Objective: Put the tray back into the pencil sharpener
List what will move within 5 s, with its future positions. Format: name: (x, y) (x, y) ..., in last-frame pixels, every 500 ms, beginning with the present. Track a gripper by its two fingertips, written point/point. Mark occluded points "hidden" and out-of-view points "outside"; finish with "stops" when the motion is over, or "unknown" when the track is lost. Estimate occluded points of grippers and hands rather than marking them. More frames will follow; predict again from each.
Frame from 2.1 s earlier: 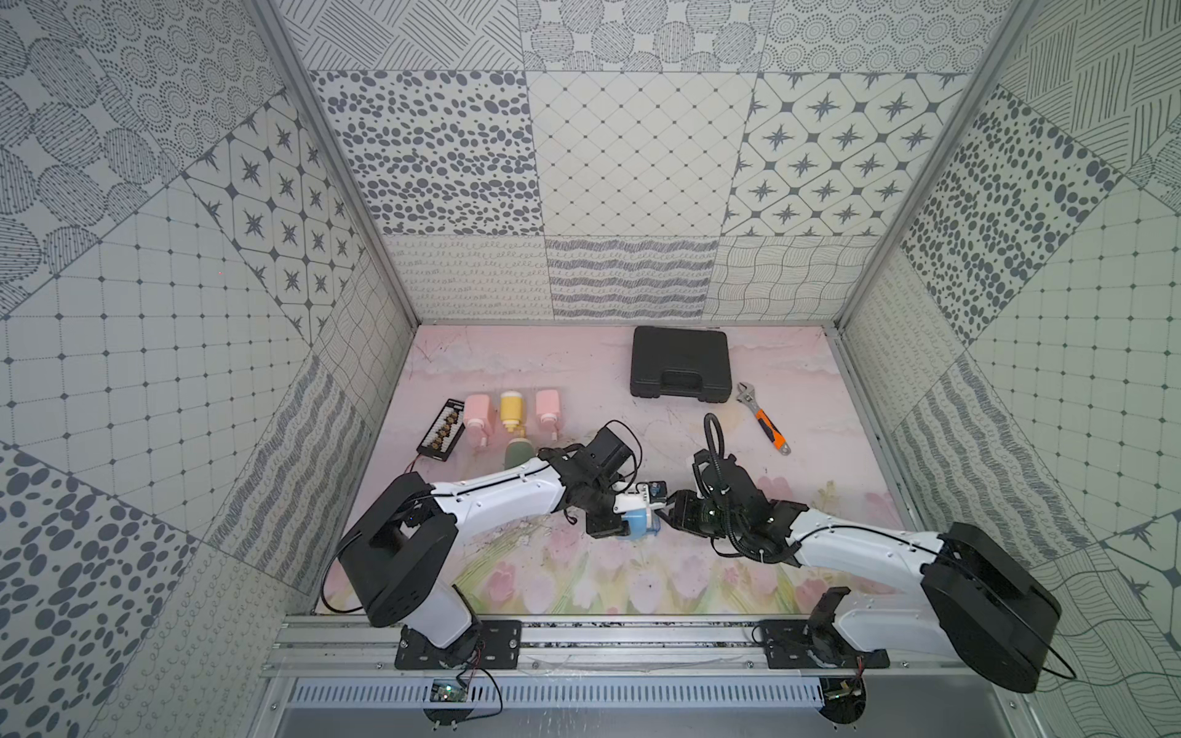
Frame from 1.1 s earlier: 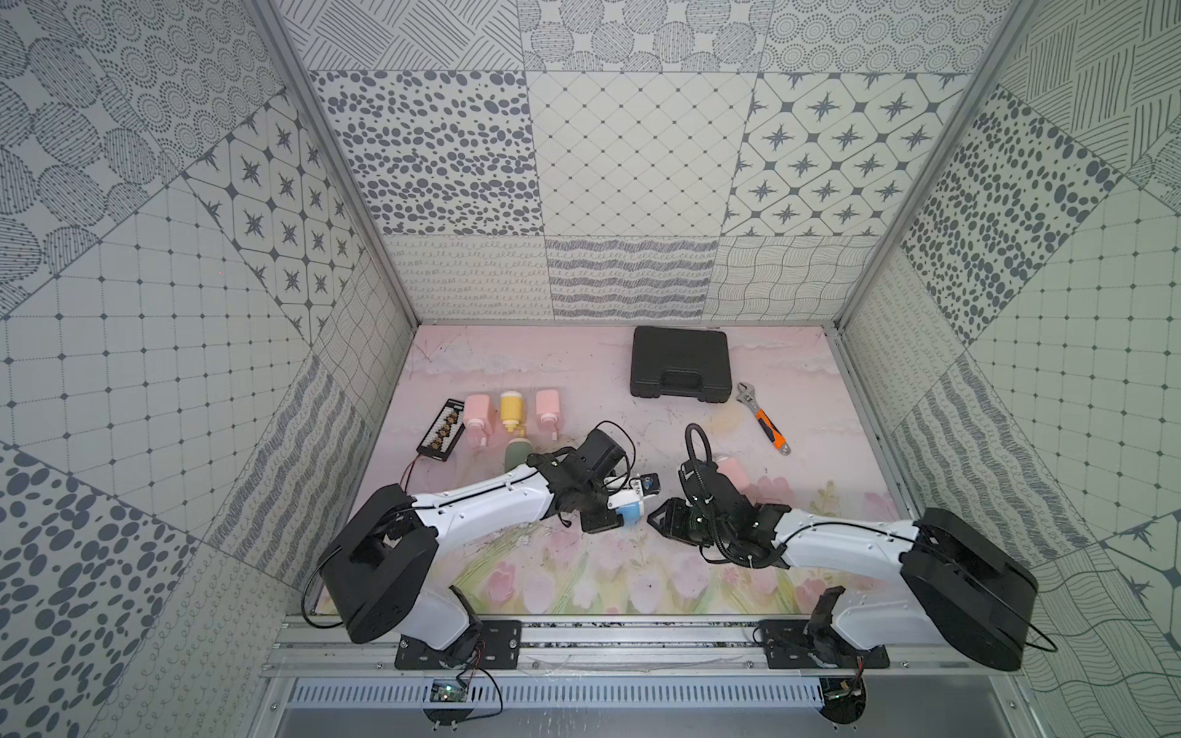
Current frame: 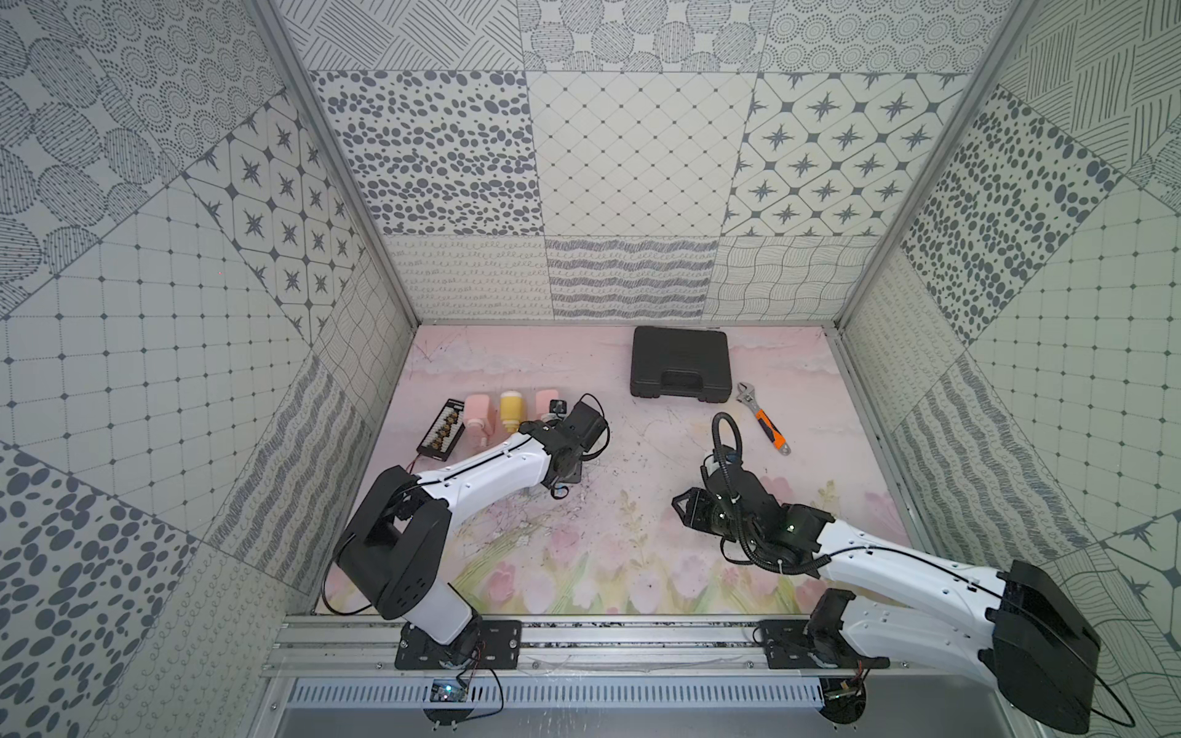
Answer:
pink pencil sharpener: hidden hidden hidden (729, 474) (729, 474) hidden hidden hidden hidden (665, 501) (664, 504)
robot's left gripper: (536, 464)/(563, 465) (540, 465)/(567, 464) (536, 468)/(576, 465) (535, 457)/(578, 454) (559, 434)/(599, 454) (586, 428)/(620, 461) (594, 426)/(626, 463) (594, 425)/(626, 463) (570, 418)/(608, 450) (543, 406)/(587, 431) (537, 402)/(582, 425)
robot's right gripper: (673, 501)/(685, 505) (676, 504)/(688, 507) (678, 504)/(690, 508) (691, 506)/(705, 509) (736, 471)/(770, 477) (709, 478)/(748, 472) (710, 482)/(740, 473) (713, 485)/(734, 476) (674, 504)/(683, 481) (664, 520)/(666, 495) (659, 524)/(661, 490)

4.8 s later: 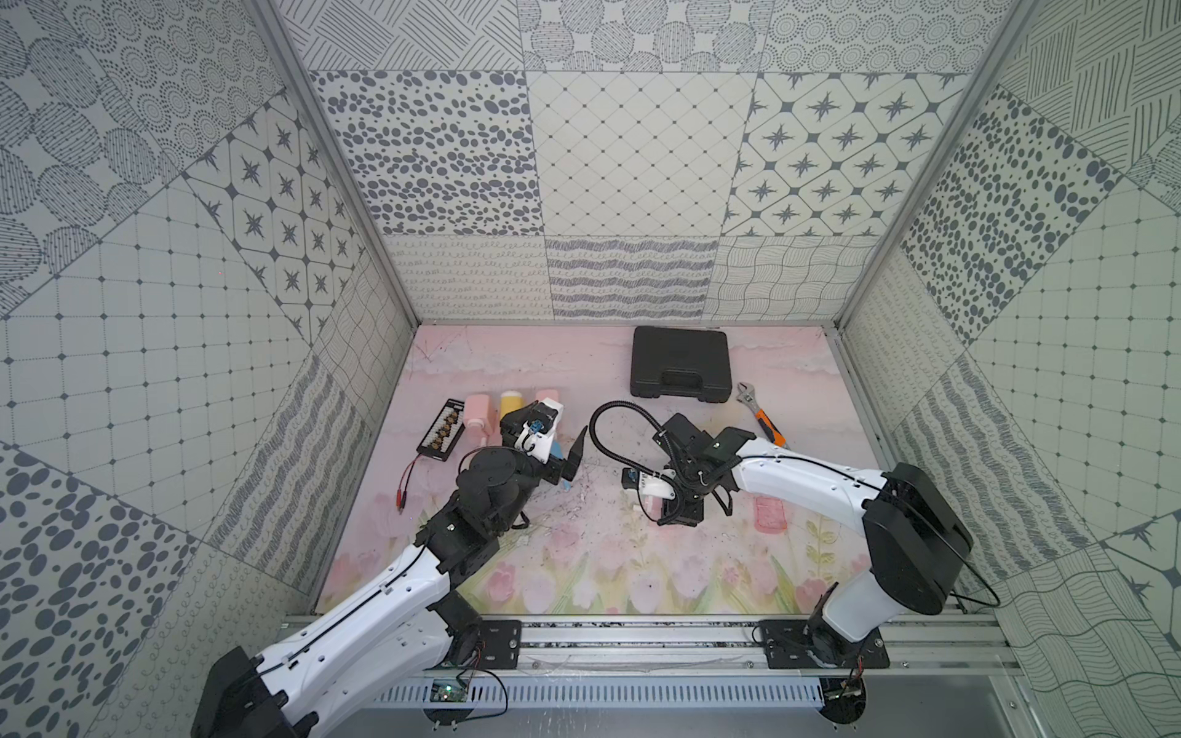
translucent pink tray: (770, 515) (770, 515) (770, 515) (770, 515) (770, 515) (765, 516) (735, 521) (714, 527) (706, 524) (701, 519) (696, 515)
robot's left gripper: (538, 403)/(584, 426) (534, 395)/(581, 420) (582, 404)/(613, 447) (619, 440)/(634, 489) (621, 451)/(632, 501) (620, 449)/(632, 499) (620, 439)/(634, 489) (627, 455)/(639, 501) (645, 467)/(652, 511) (656, 480)/(660, 516) (660, 492)/(662, 518)
robot's right gripper: (663, 523)/(664, 496) (649, 502)/(658, 464) (737, 485)/(765, 495) (785, 523)/(799, 551) (774, 521)/(780, 538) (775, 529)/(775, 529) (753, 519)/(753, 519) (727, 527)/(731, 529) (710, 521)/(718, 523) (704, 516)/(709, 518) (700, 512)/(704, 514)

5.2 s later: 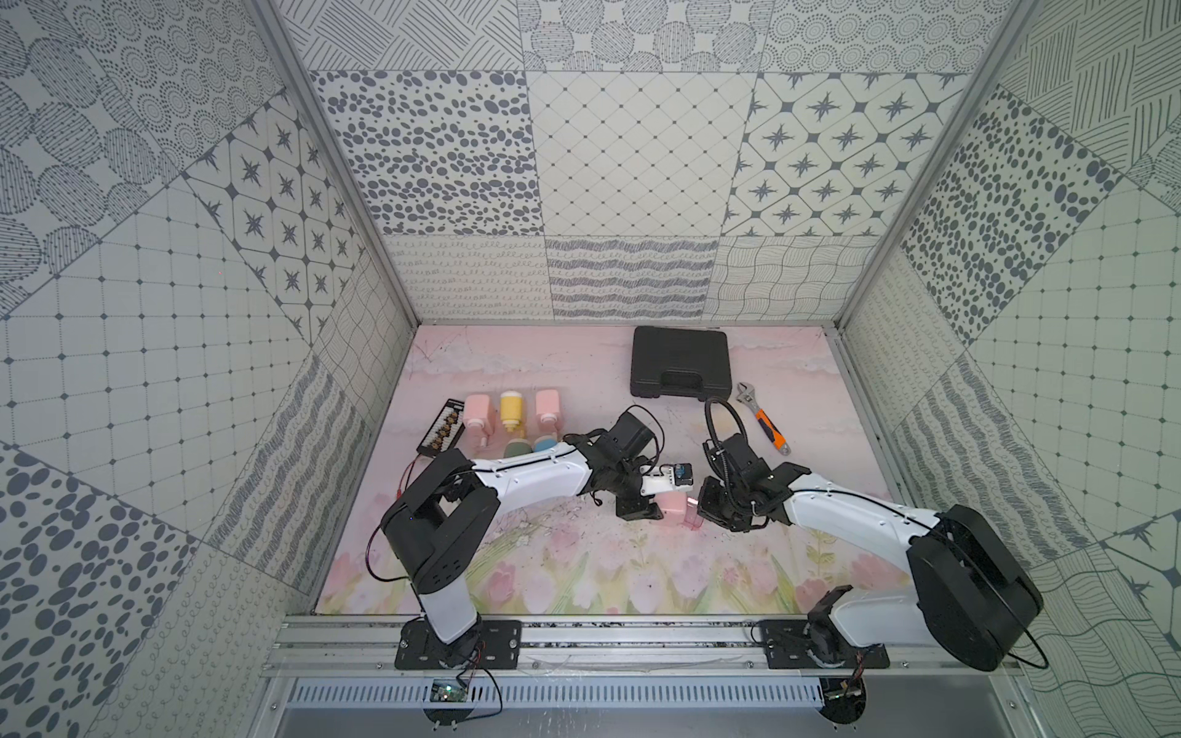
pink pencil sharpener: (668, 504) (668, 504) (668, 504) (668, 505) (671, 506) (668, 506) (659, 492) hidden hidden (581, 456) (581, 456)
translucent pink tray: (694, 515) (690, 517) (685, 515) (678, 513) (677, 512) (672, 509) (665, 494) hidden hidden hidden hidden
robot's left gripper: (660, 492)/(661, 518) (660, 491)/(661, 517) (660, 491)/(661, 517) (660, 491)/(661, 518) (660, 491)/(661, 518) (659, 490)/(660, 517) (649, 482)/(654, 508) (614, 450)/(638, 462) (575, 457)/(600, 458) stops
robot's right gripper: (697, 512)/(702, 514) (702, 505)/(711, 511) (694, 521)/(702, 525) (688, 517)/(694, 519) (702, 511)/(709, 515) (685, 514)/(691, 517) (703, 493)/(711, 499) (723, 499)/(732, 505) stops

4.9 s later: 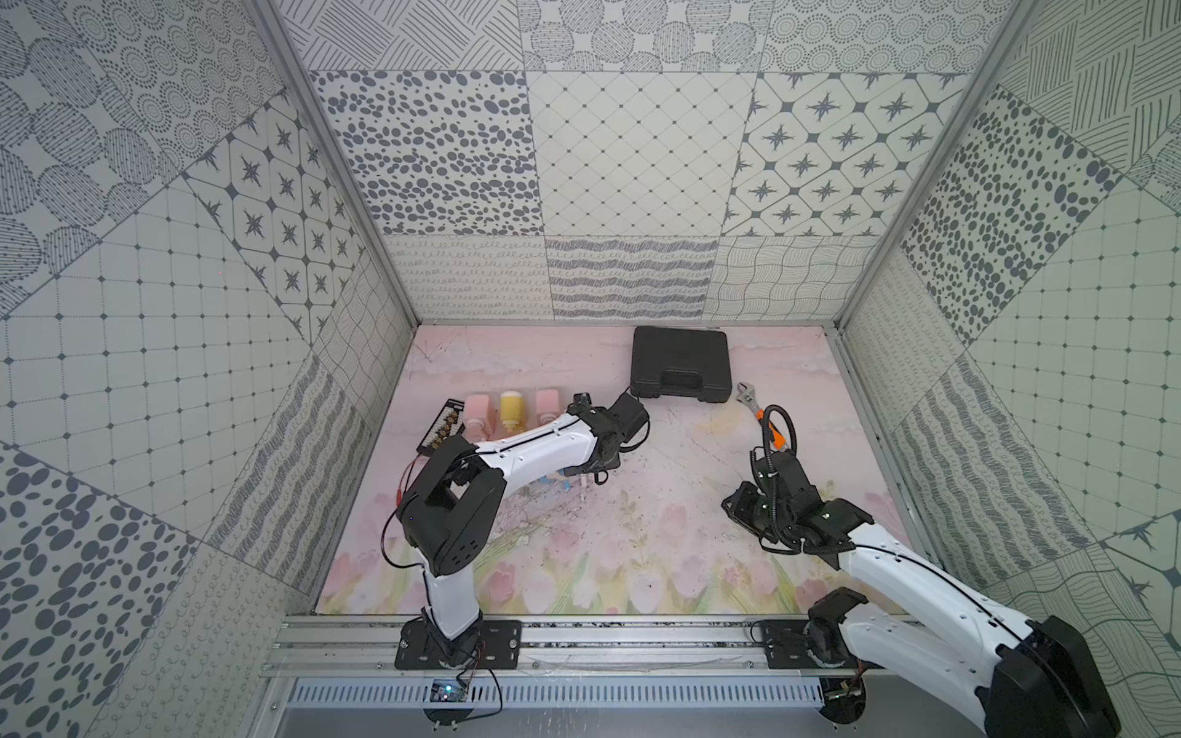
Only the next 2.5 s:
robot's left gripper: (571, 461)/(598, 456) (568, 458)/(604, 452) (490, 437)/(537, 427) (432, 450)/(479, 437) (453, 455)/(497, 450) (455, 438)/(499, 433)
robot's right gripper: (723, 503)/(732, 510) (726, 501)/(736, 508) (785, 469)/(800, 479) (784, 435)/(819, 447) (769, 425)/(805, 429) (753, 419)/(793, 420)

